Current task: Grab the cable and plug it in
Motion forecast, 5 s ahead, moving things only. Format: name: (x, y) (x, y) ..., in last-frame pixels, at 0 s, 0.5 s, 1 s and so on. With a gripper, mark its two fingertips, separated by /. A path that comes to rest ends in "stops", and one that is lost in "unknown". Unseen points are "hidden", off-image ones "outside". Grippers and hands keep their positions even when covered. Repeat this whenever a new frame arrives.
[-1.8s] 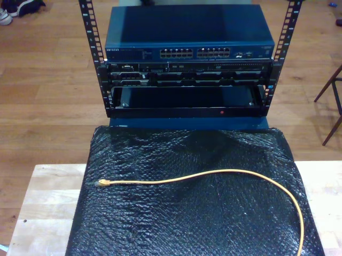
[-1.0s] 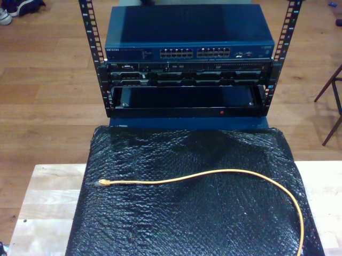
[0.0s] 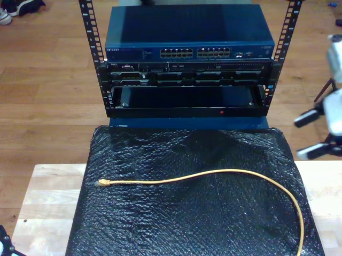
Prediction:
left gripper: (30, 255)/(10, 255) (34, 255)/(14, 255) (37, 255)/(17, 255) stops
right gripper: (296, 123)/(299, 156) (233, 139)/(239, 172) (190, 140)/(195, 172) (159, 136)/(162, 167) (133, 140)/(135, 170) (117, 151)/(118, 178) (113, 160)/(114, 187) (108, 170)/(109, 196) (107, 173)/(108, 196) (106, 175)/(108, 195) (106, 176)/(107, 194)

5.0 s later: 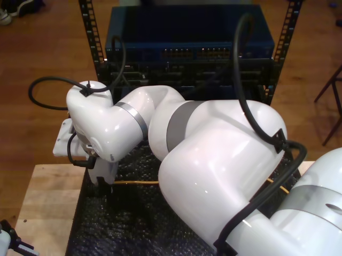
yellow ethernet cable: (219, 172) (219, 172) (219, 172) (219, 172) (219, 173) (219, 174) (230, 171) (253, 169) (268, 179) (276, 189) (275, 194)
left gripper: (38, 255)/(17, 255) (38, 255)/(17, 255) (38, 255)/(17, 255) (38, 255)/(17, 255) (38, 255)/(17, 255) (38, 255)/(17, 255) (38, 254)/(18, 255) (53, 232)/(33, 255) (100, 210)/(83, 245) (141, 183)/(129, 221) (159, 157)/(152, 192)
right gripper: (106, 176)/(107, 194) (111, 177)/(112, 189) (110, 177)/(110, 190) (108, 179)/(108, 191) (107, 181)/(108, 189) (107, 179)/(107, 186) (118, 167)/(117, 174) (149, 157)/(149, 164) (184, 158)/(184, 166) (204, 162)/(204, 171) (200, 165)/(200, 175)

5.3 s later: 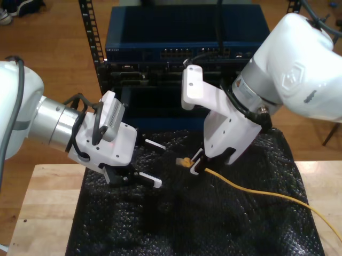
yellow ethernet cable: (271, 194) (268, 193) (267, 193) (267, 192) (267, 192) (267, 191) (268, 192) (269, 193) (270, 194) (266, 190) (264, 187)
left gripper: (165, 149)/(160, 185) (170, 145)/(167, 174) (172, 148)/(170, 170) (174, 150)/(172, 168) (175, 151)/(173, 167) (175, 153)/(174, 165) (177, 151)/(175, 162) (178, 150)/(176, 159) (179, 148)/(177, 156) (170, 140)/(168, 148) (169, 135)/(168, 142)
right gripper: (193, 162)/(193, 173) (186, 159)/(186, 170) (185, 158)/(185, 169) (185, 158)/(184, 169) (185, 158)/(184, 169) (185, 158)/(184, 169) (183, 143)/(185, 163) (182, 128)/(186, 157) (181, 113)/(186, 151) (180, 104)/(193, 148) (183, 104)/(202, 152)

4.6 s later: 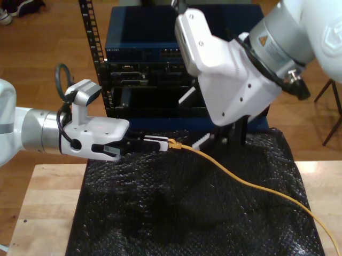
yellow ethernet cable: (266, 189) (264, 187) (263, 181) (261, 177) (259, 178) (257, 178) (257, 178) stops
left gripper: (168, 139)/(167, 147) (169, 134)/(168, 141) (165, 129)/(163, 133) (161, 124)/(159, 128) (159, 126)/(156, 129) (157, 127)/(154, 130) (156, 125)/(153, 128) (155, 124)/(152, 127) stops
right gripper: (180, 103)/(194, 148) (183, 104)/(204, 153) (181, 98)/(199, 150) (177, 94)/(193, 148) (164, 95)/(181, 149) (154, 99)/(167, 147) (155, 102)/(165, 143) (155, 106)/(164, 140) (155, 109)/(162, 137) (154, 110)/(161, 138) (153, 112)/(159, 138)

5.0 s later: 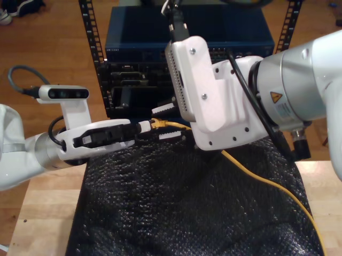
yellow ethernet cable: (255, 176) (255, 175) (255, 174) (256, 172) (257, 169) (257, 167) (257, 166) (289, 159) (305, 160) (308, 162) (308, 162)
left gripper: (153, 123)/(150, 126) (153, 123)/(150, 126) (153, 123)/(150, 126) (153, 122)/(150, 125) (153, 121)/(147, 125) (154, 118)/(139, 124) (150, 107)/(118, 115) (128, 105)/(108, 110) (104, 131)/(96, 145) (51, 175)/(46, 200) (2, 212)/(0, 245)
right gripper: (153, 112)/(159, 138) (153, 112)/(159, 136) (153, 112)/(159, 135) (153, 114)/(158, 133) (154, 117)/(158, 132) (155, 118)/(159, 131) (156, 113)/(159, 126) (211, 104)/(211, 115) (240, 123)/(240, 132) (247, 132)/(248, 141) (251, 135)/(252, 144)

